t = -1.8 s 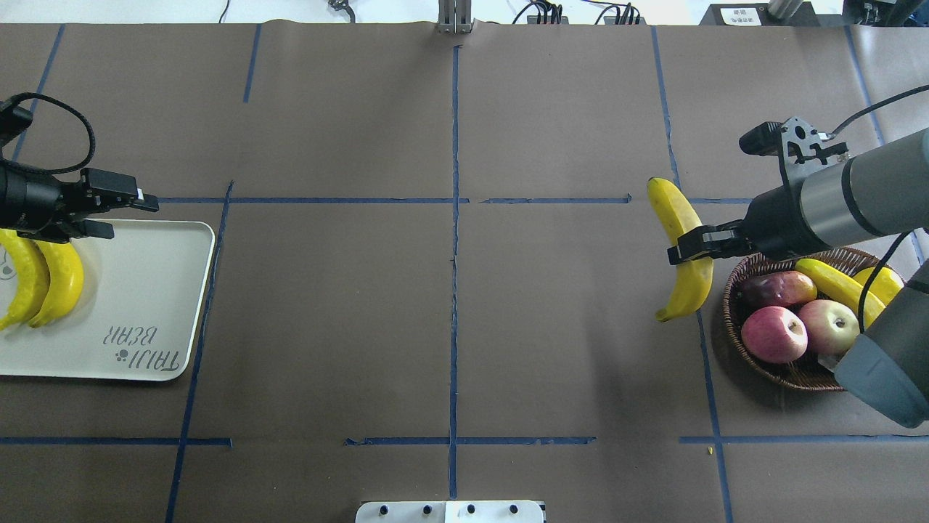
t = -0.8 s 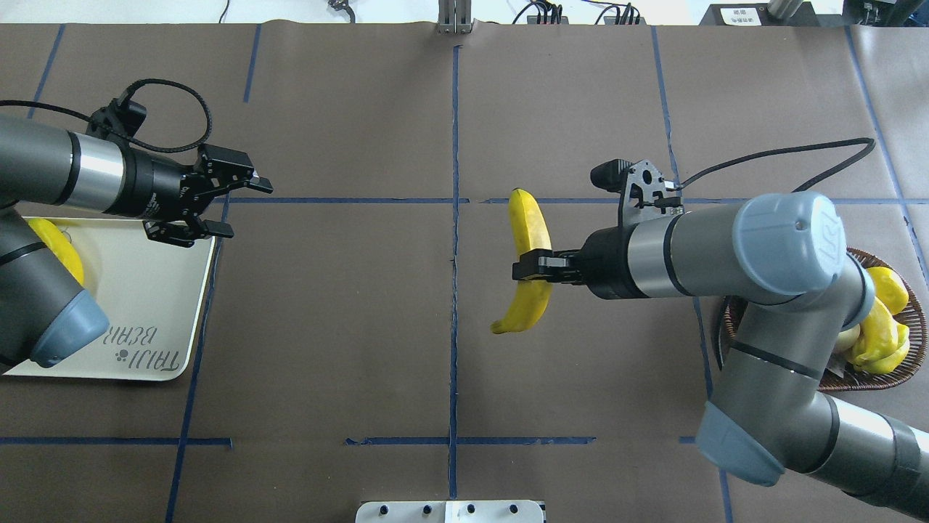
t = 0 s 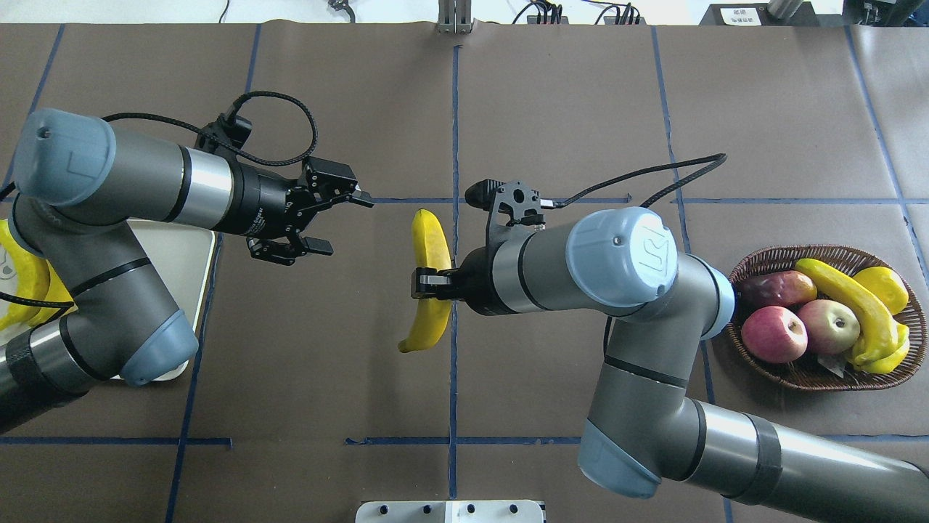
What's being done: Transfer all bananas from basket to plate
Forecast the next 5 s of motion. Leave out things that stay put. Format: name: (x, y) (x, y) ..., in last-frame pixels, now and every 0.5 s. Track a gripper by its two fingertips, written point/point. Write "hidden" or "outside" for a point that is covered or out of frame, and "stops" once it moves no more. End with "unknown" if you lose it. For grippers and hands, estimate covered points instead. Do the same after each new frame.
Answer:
yellow banana: (431, 280) (409, 288) (392, 298) (386, 307) (383, 310) (373, 302) (341, 288) (246, 280) (152, 280) (113, 275) (104, 271)
robot's left gripper: (331, 247)/(368, 203) (360, 274)/(400, 234) (370, 292)/(411, 253) (378, 288)/(410, 257) (387, 280)/(402, 265) (379, 275)/(394, 261) (346, 255)/(360, 240) (250, 252)/(264, 238) (139, 253)/(154, 240) (94, 246)/(109, 232) (72, 248)/(92, 232)
robot's right gripper: (417, 291)/(441, 292) (392, 297)/(417, 299) (374, 300)/(400, 302) (369, 309)/(395, 310) (363, 312)/(397, 313) (360, 311)/(422, 313) (434, 284)/(495, 289) (515, 263)/(575, 261) (581, 267)/(641, 256) stops

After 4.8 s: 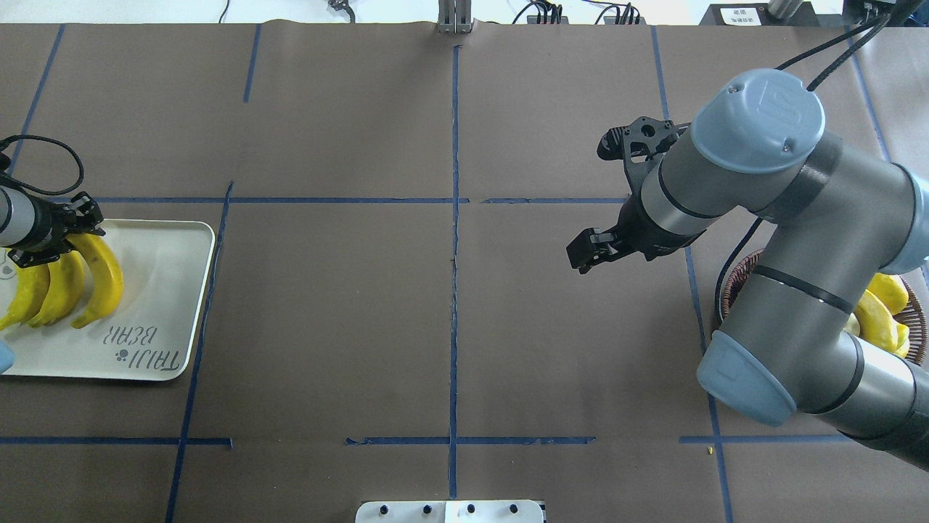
robot's left gripper: (82, 246)/(98, 232) (52, 253)/(94, 223) (68, 236)/(115, 199) (122, 238)/(168, 202) (144, 245)/(189, 208) (145, 245)/(190, 208) stops
robot's right gripper: (582, 267)/(642, 255) (585, 268)/(645, 256) (643, 280)/(703, 264) (759, 294)/(817, 274) (823, 321)/(875, 300) (851, 323)/(906, 304) (861, 322)/(909, 306) (862, 322)/(900, 309) (859, 326)/(895, 313) (856, 330)/(888, 318) (856, 326)/(880, 317)

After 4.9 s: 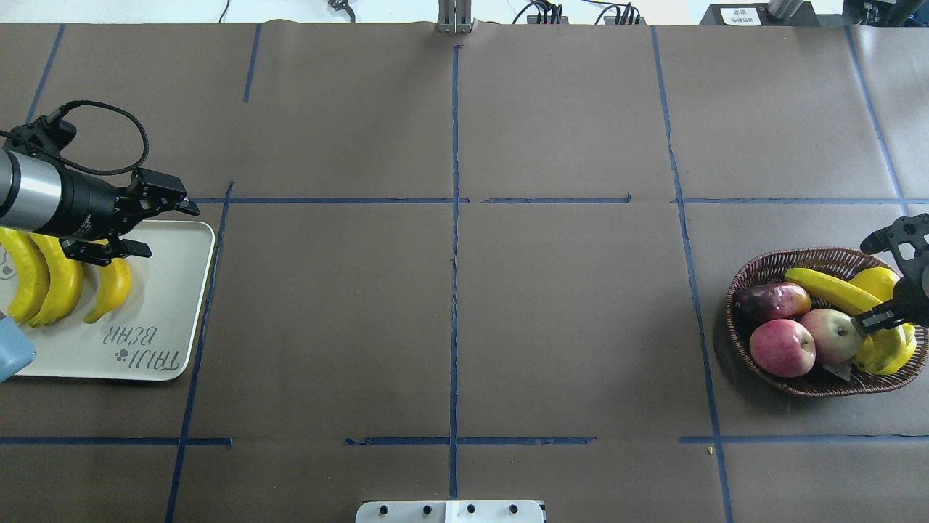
yellow banana: (861, 307) (859, 283) (819, 252) (700, 228) (583, 236) (514, 252) (471, 268) (434, 264) (432, 267) stops
robot's left gripper: (150, 250)/(195, 212) (151, 251)/(196, 214) (179, 253)/(224, 217) (228, 252)/(271, 215) (288, 259)/(331, 216) (315, 255)/(361, 211) (339, 253)/(385, 206) (369, 249)/(412, 198) (376, 255)/(417, 205) (377, 261)/(416, 215) (385, 258)/(410, 229)
robot's right gripper: (857, 328)/(881, 319) (863, 303)/(886, 295) (829, 266)/(853, 258) (701, 249)/(722, 243) (577, 262)/(599, 258) (514, 275)/(538, 269) (475, 291)/(500, 283) (439, 288)/(465, 281) (428, 289)/(454, 282) stops

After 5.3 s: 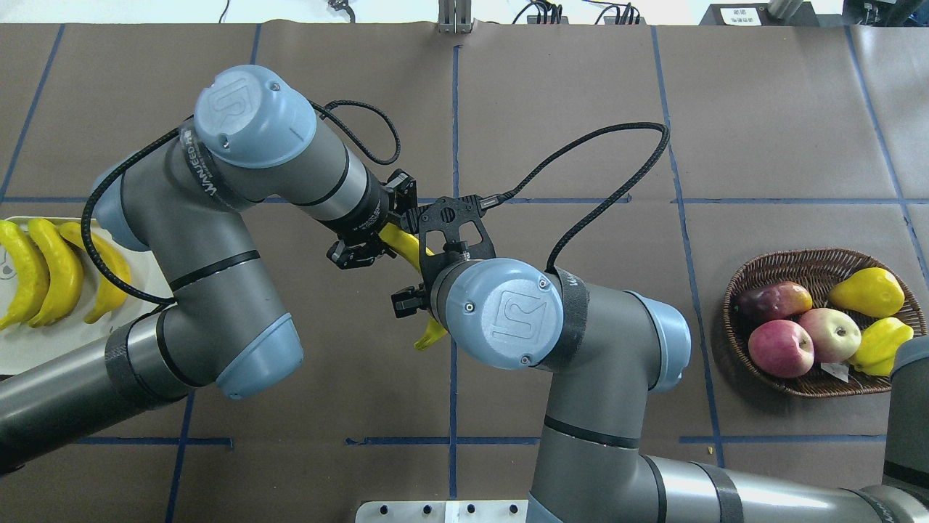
yellow banana: (428, 272) (427, 273) (424, 273) (403, 279) (361, 279) (276, 271) (189, 270) (158, 270) stops
robot's left gripper: (391, 253)/(406, 235) (391, 254)/(406, 236) (390, 253)/(405, 235) (380, 256)/(394, 239) (331, 256)/(346, 239) (246, 246)/(260, 229) (152, 246)/(167, 230) (130, 248)/(144, 233) (100, 252)/(136, 219) (43, 220)/(86, 181) outside/(7, 216)
robot's right gripper: (425, 289)/(451, 282) (421, 292)/(449, 284) (403, 299)/(466, 281) (409, 305)/(474, 286) (466, 292)/(530, 276) (573, 264)/(631, 249) (663, 258)/(716, 235) (675, 259)/(728, 235) (675, 259)/(728, 235) (695, 259)/(747, 234) (803, 249)/(849, 218)

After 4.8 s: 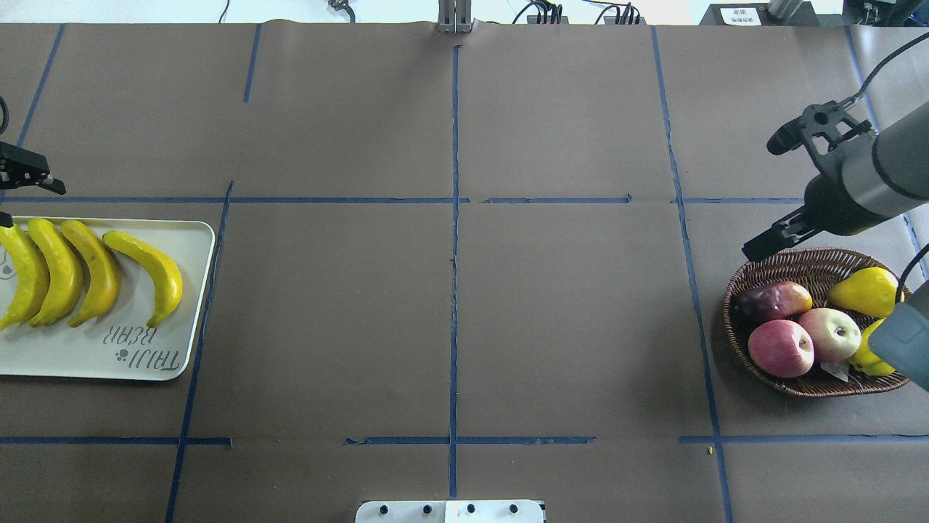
robot's left gripper: (11, 220)/(60, 190) outside outside outside outside outside stops
robot's right gripper: (745, 255)/(795, 227) (848, 242)/(892, 208) outside outside outside outside outside outside stops

